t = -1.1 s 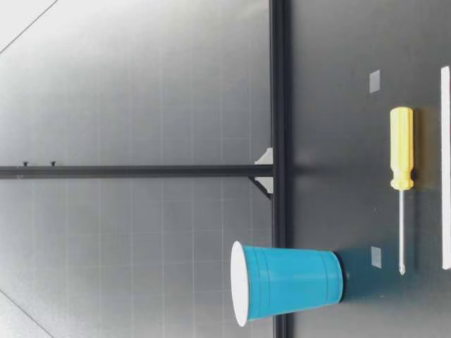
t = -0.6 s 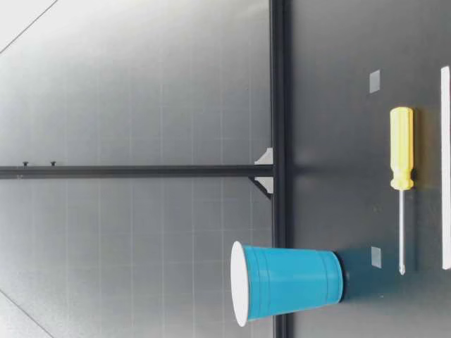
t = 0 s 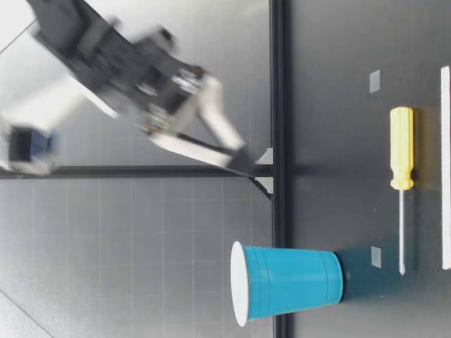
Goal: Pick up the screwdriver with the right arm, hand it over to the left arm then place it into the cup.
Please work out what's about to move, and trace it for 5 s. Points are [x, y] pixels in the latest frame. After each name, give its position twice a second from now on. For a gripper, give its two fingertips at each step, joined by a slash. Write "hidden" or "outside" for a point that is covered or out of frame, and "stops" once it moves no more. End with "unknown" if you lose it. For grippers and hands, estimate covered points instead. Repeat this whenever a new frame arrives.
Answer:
yellow-handled screwdriver: [402, 180] [402, 180] [402, 180] [402, 180] [356, 182] [281, 185] [157, 202] [138, 232] [134, 234] [138, 236] [149, 256]
right gripper: [255, 175]/[250, 172] [356, 186]/[340, 183] [399, 183]/[377, 180] [416, 178]/[400, 176] [369, 182]/[359, 180] [290, 192]/[283, 189] [163, 210]/[167, 203] [143, 240]/[147, 232] [139, 243]/[143, 234] [138, 241]/[144, 231] [120, 218]/[137, 207]
left gripper: outside outside outside outside outside outside [70, 312]/[89, 297] [80, 257]/[99, 253] [85, 247]/[92, 246] [88, 248]/[95, 247] [104, 266]/[111, 265]

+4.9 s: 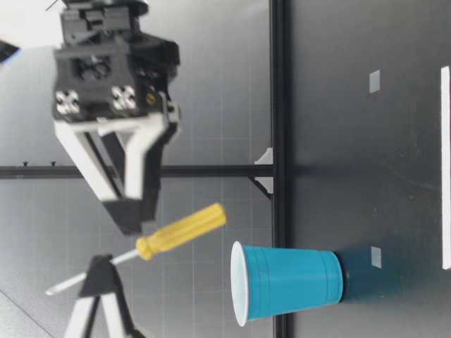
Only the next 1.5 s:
yellow-handled screwdriver: [147, 246] [160, 290] [197, 302] [266, 303]
right gripper: [131, 234]/[147, 220] [85, 166]/[106, 162] [78, 150]/[101, 149] [78, 150]/[101, 149]
left gripper: [99, 256]/[106, 256] [125, 297]/[130, 296] [149, 302]/[154, 301] [152, 296]/[157, 295]

